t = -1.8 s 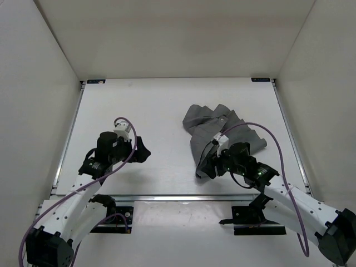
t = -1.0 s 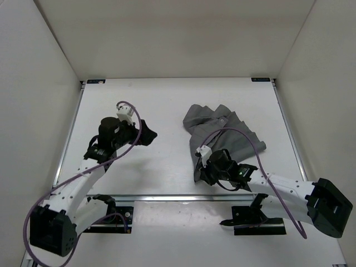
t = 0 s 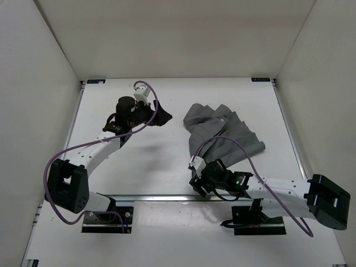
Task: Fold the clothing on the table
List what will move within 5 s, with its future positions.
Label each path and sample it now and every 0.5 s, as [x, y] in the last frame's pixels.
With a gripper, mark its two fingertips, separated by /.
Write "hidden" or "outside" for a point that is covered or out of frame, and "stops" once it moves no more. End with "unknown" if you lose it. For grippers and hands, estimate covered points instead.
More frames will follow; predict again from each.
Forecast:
grey pleated skirt: [219, 134] [219, 134] [217, 134] [206, 142] [205, 137] [207, 135] [205, 134] [189, 118] [184, 99] [180, 80] [177, 95]
robot's left gripper: [160, 114]/[172, 116] [159, 113]/[172, 114] [159, 113]/[172, 114] [164, 112]/[170, 113] [187, 116]/[196, 121] [202, 110]/[210, 116] [209, 122]/[210, 122] [163, 87]/[164, 88] [134, 87]/[135, 88] [142, 77]/[143, 77] [147, 101]/[148, 101]
robot's right gripper: [194, 188]/[200, 178] [193, 183]/[199, 173] [191, 173]/[191, 173] [173, 188]/[173, 188] [210, 169]/[210, 169] [210, 175]/[210, 175] [210, 175]/[210, 175] [226, 135]/[226, 135] [230, 110]/[230, 110] [215, 71]/[215, 71] [209, 108]/[209, 108]

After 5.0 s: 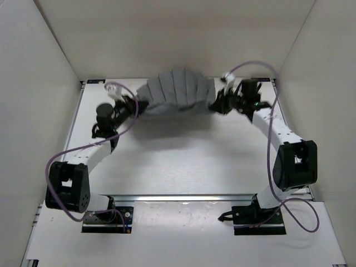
grey pleated skirt: [177, 94] [174, 122] [171, 145] [168, 155] [169, 139] [177, 85] [177, 118] [177, 135] [177, 135] [177, 136] [180, 137]
robot's left gripper: [147, 101]/[148, 101] [154, 144]/[155, 144] [134, 138]/[136, 139] [141, 147]/[142, 148] [145, 116]/[146, 116] [145, 73]/[146, 73] [146, 147]/[157, 145] [140, 152]/[151, 151] [138, 169]/[151, 168] [145, 171]/[146, 171] [146, 172]/[147, 172]
robot's right gripper: [209, 108]/[209, 108] [202, 156]/[202, 156] [203, 161]/[203, 161] [214, 159]/[214, 159] [213, 116]/[213, 116] [221, 78]/[221, 78] [204, 148]/[205, 147] [203, 160]/[211, 152] [206, 164]/[214, 158] [210, 165]/[216, 162] [215, 163]/[215, 163]

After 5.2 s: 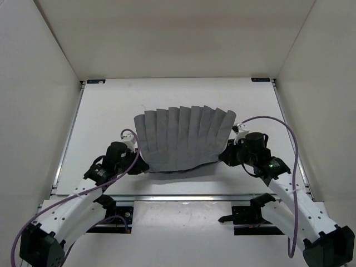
grey pleated skirt: [182, 139] [187, 140] [188, 134] [190, 129] [190, 127] [190, 127] [190, 128] [190, 130] [190, 130] [182, 131] [170, 131]
robot's left gripper: [147, 166]/[148, 166] [144, 151]/[145, 151] [150, 118]/[152, 117] [142, 115]/[152, 109] [140, 145]/[151, 139] [147, 136]/[148, 135] [149, 141]/[150, 141] [150, 146]/[151, 146] [151, 146]/[151, 146] stops
robot's right gripper: [219, 157]/[219, 157] [226, 154]/[226, 154] [223, 125]/[223, 125] [227, 109]/[234, 110] [227, 137]/[233, 140] [229, 141]/[235, 144] [222, 143]/[228, 147] [227, 141]/[232, 145] [229, 140]/[232, 142] [213, 115]/[213, 115] [157, 132]/[157, 132]

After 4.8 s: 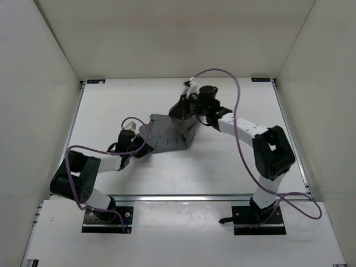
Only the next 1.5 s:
robot's left gripper: [152, 149]/[152, 148] [152, 149]/[152, 149] [151, 150]/[152, 150] [142, 152]/[153, 147]
robot's right gripper: [170, 114]/[170, 114] [154, 142]/[154, 142] [151, 148]/[151, 148] [150, 145]/[153, 143]

